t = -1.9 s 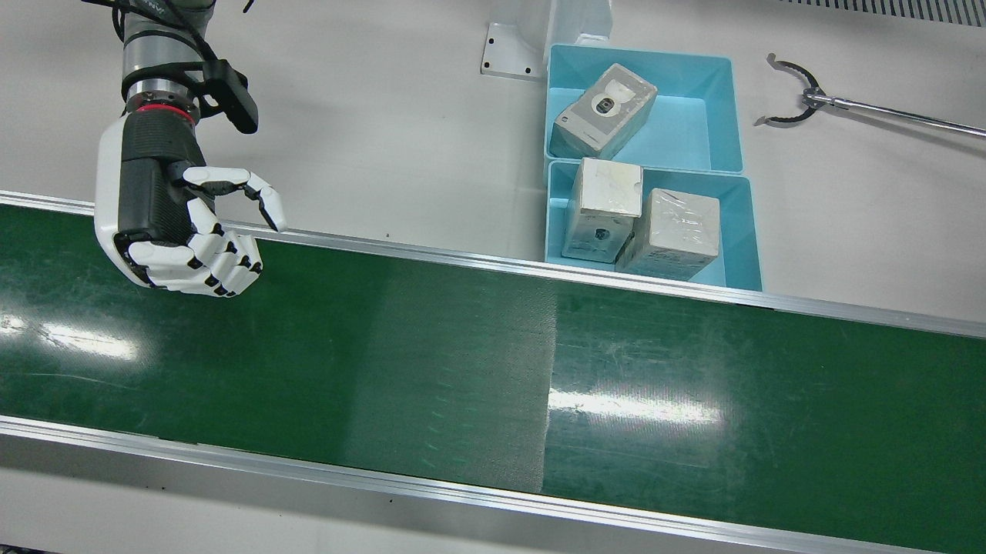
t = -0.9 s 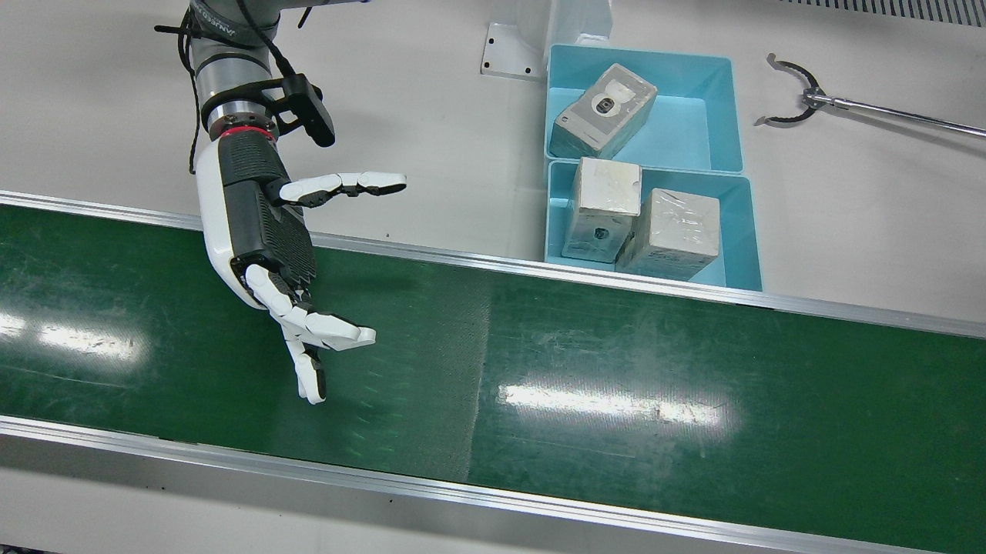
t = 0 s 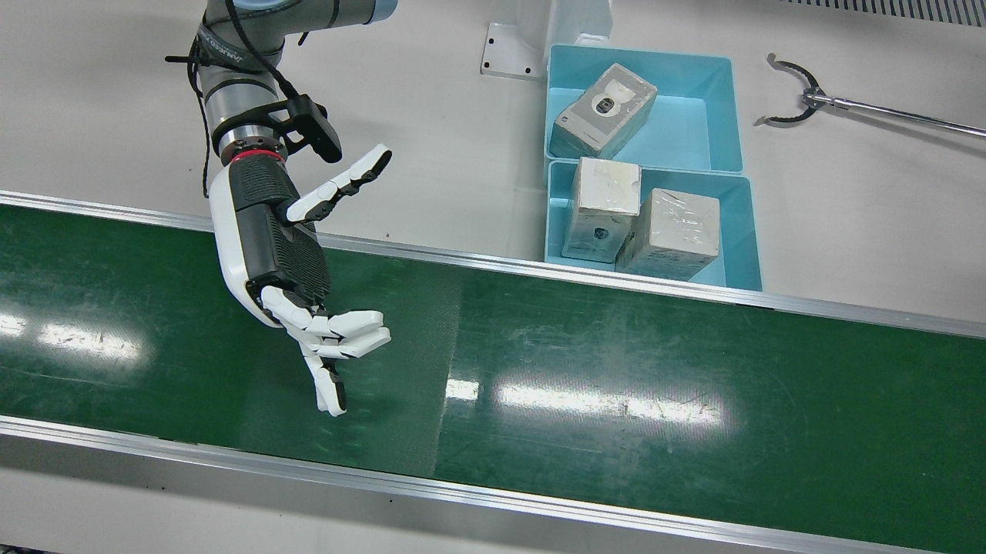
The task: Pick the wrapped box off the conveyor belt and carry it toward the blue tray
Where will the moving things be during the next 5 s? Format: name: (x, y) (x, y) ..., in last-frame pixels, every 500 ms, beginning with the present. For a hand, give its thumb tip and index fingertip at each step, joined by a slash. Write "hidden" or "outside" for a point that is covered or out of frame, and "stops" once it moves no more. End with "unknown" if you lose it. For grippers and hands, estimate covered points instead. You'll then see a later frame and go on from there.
plastic-wrapped white box: hidden hidden hidden hidden hidden (983, 409) (980, 408) (976, 404) (966, 400) (951, 394) (935, 388)
white and black robot hand: (388, 151)/(388, 334) (362, 259)/(336, 362) (365, 217)/(331, 375) (371, 195)/(338, 377) (379, 192)/(351, 370) (385, 191)/(363, 360) (389, 187)/(370, 354) (389, 180)/(373, 352) (393, 177)/(379, 351) (396, 188)/(379, 352) (395, 206)/(373, 353)

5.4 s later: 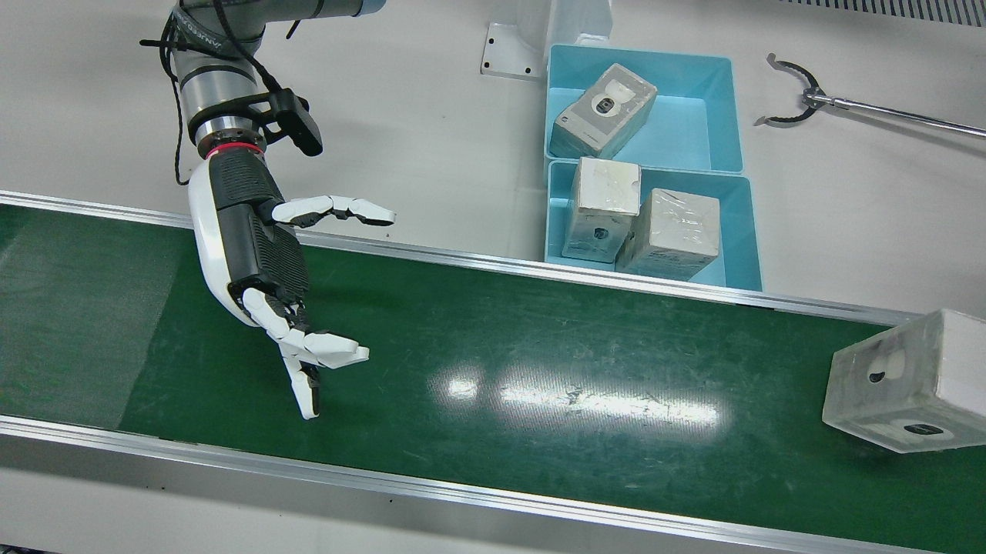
plastic-wrapped white box: (921, 383) (904, 379) (878, 374) (852, 370) (826, 366) (801, 362) (769, 358) (728, 352) (700, 348) (672, 344) (631, 338)
white and black robot hand: (394, 220)/(368, 354) (362, 228)/(324, 372) (367, 220)/(334, 370) (372, 214)/(343, 369) (377, 217)/(349, 373) (381, 219)/(355, 377) (381, 217)/(357, 374) (375, 208)/(353, 359) (374, 209)/(352, 353) (377, 220)/(358, 349) (382, 234)/(370, 338)

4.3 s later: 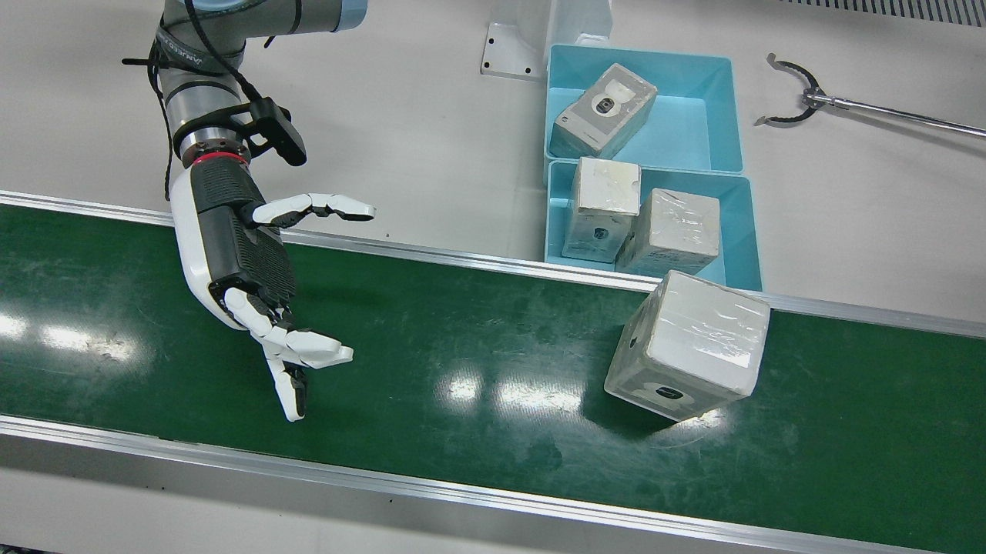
plastic-wrapped white box: (689, 346) (647, 340) (614, 336) (595, 332) (562, 328) (530, 323) (498, 317) (467, 312) (467, 301) (475, 288) (563, 192)
white and black robot hand: (374, 214)/(353, 354) (380, 228)/(365, 342) (386, 220)/(375, 343) (393, 177)/(380, 362) (398, 201)/(379, 365) (418, 217)/(399, 368) (447, 228)/(434, 371) (476, 239)/(468, 373) (475, 241)/(476, 349) (467, 240)/(478, 319) (551, 149)/(560, 224)

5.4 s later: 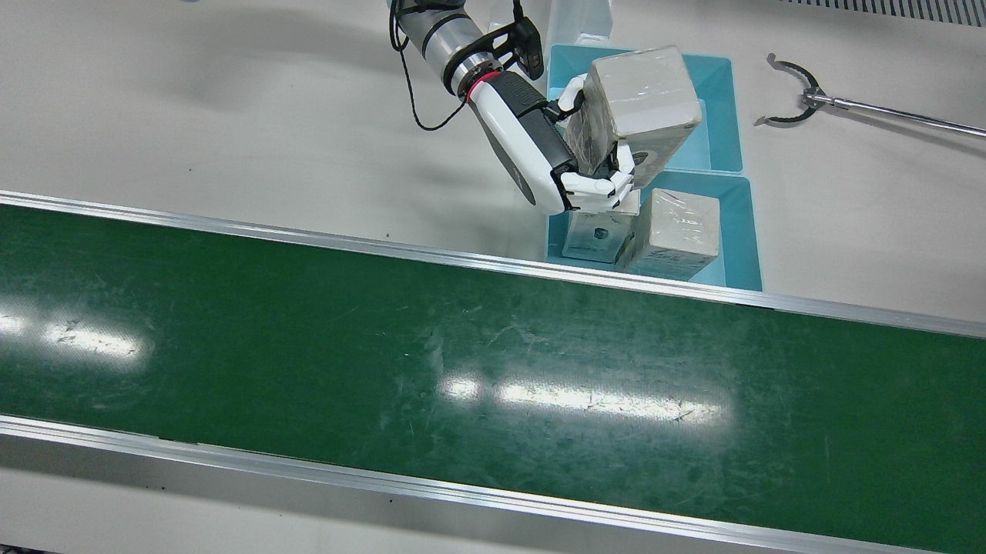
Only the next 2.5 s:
plastic-wrapped white box: (633, 115) (658, 119) (682, 122) (676, 116) (662, 108) (653, 103)
white and black robot hand: (618, 75)/(626, 148) (650, 71)/(668, 165) (682, 67)/(711, 183) (688, 49)/(722, 165) (686, 27)/(725, 139) (686, 14)/(727, 123)

